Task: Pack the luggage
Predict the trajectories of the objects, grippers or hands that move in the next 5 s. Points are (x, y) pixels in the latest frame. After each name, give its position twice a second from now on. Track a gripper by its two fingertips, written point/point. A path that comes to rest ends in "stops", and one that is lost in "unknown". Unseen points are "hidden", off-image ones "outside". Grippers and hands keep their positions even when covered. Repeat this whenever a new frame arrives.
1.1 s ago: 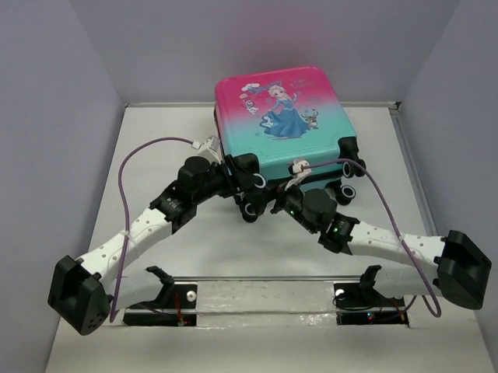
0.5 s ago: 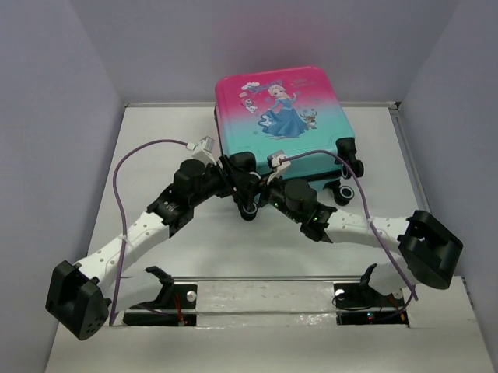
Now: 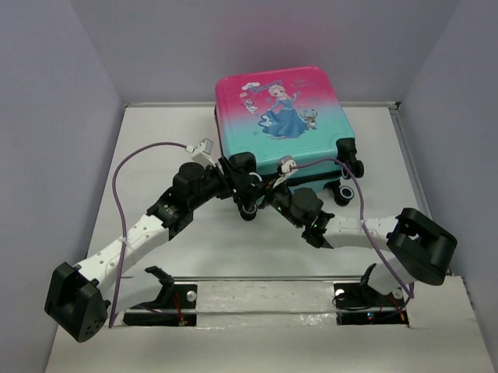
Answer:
pink and teal suitcase: (285, 136) (285, 136) (286, 135) (286, 135) (286, 134) (287, 133) (288, 134) (290, 138) (293, 142) (294, 145) (295, 146)
robot's left gripper: (243, 181)/(254, 177) (244, 180)/(254, 176) (221, 170)/(234, 167) (239, 202)/(244, 202) (236, 192)/(247, 192) (244, 187)/(246, 187) (246, 189)/(246, 189) (204, 181)/(204, 181) (234, 204)/(246, 207) (242, 201)/(254, 205) (246, 201)/(246, 201)
robot's right gripper: (236, 185)/(252, 175) (240, 179)/(252, 174) (243, 177)/(255, 173) (242, 178)/(254, 173) (242, 177)/(254, 172) (241, 178)/(253, 173) (247, 179)/(259, 174) (261, 191)/(273, 185) (263, 194)/(275, 187) stops

